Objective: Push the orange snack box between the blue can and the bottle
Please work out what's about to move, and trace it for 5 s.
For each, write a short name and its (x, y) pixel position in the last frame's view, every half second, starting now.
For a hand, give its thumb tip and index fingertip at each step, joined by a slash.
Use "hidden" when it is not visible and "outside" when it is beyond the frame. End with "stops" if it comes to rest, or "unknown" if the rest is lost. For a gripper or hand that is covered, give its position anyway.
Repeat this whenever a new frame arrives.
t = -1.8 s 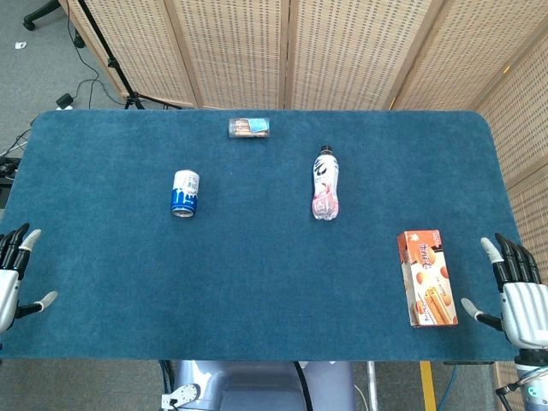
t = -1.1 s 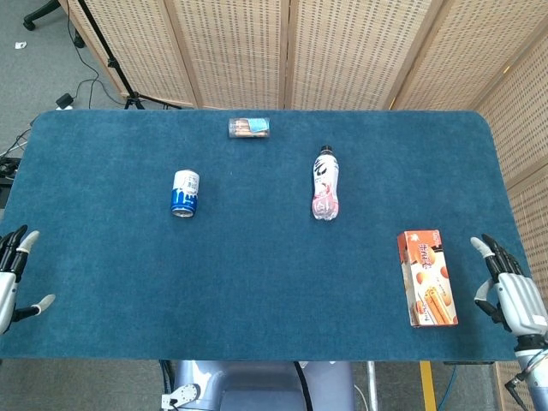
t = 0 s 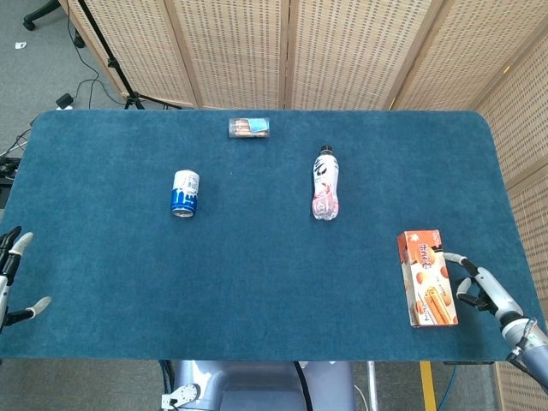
orange snack box: (427, 278) (427, 278) (401, 287) (365, 296) (331, 301) (325, 302) (325, 302) (325, 302) (325, 302) (308, 303) (279, 304)
right robot hand: (467, 280)/(444, 255) (469, 278)/(445, 256) (439, 283)/(412, 261) (400, 294)/(372, 272) (362, 300)/(332, 280) (339, 301)/(310, 283) (341, 295)/(313, 274) (388, 299)/(360, 280) (391, 307)/(364, 291) (356, 311)/(329, 300) (325, 310)/(297, 302)

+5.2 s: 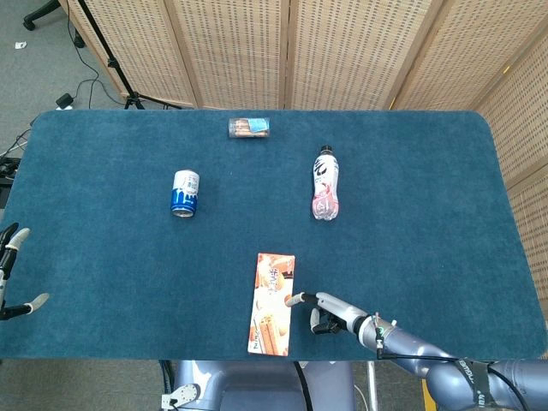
orange snack box: (271, 304) (270, 304) (270, 304) (270, 304) (270, 304) (270, 304) (270, 302) (270, 288) (269, 264) (269, 242) (268, 219)
left robot hand: (48, 295)/(29, 229) (50, 295)/(31, 229) (63, 292)/(54, 226) (134, 302)/(160, 253) (221, 332)/(254, 311) (260, 357)/(306, 351) (270, 355)/(321, 349) (273, 339)/(327, 325) (272, 315)/(322, 293) (272, 291)/(317, 259) (273, 264)/(315, 226)
right robot hand: (315, 310)/(287, 303) (314, 308)/(285, 301) (345, 295)/(340, 233) (443, 288)/(467, 225) (461, 293)/(501, 231) (468, 290)/(511, 228) (474, 288)/(520, 226) (476, 286)/(524, 224) (477, 283)/(524, 222) stops

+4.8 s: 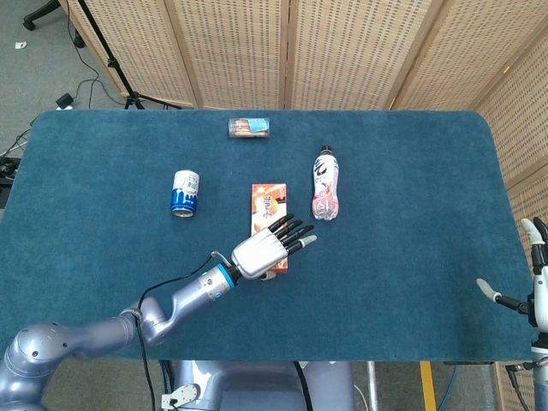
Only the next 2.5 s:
orange snack box: (269, 228) (267, 205) (264, 188) (263, 177) stops
left robot hand: (274, 275)/(316, 237) (272, 248)/(313, 210) (266, 227)/(305, 186) (263, 216)/(300, 173) (225, 222)/(248, 171) (164, 229)/(171, 166)
right robot hand: (478, 280)/(522, 219) (478, 278)/(521, 219) (478, 278)/(521, 219) (477, 278)/(520, 219) (474, 283)/(513, 222) (468, 289)/(504, 226)

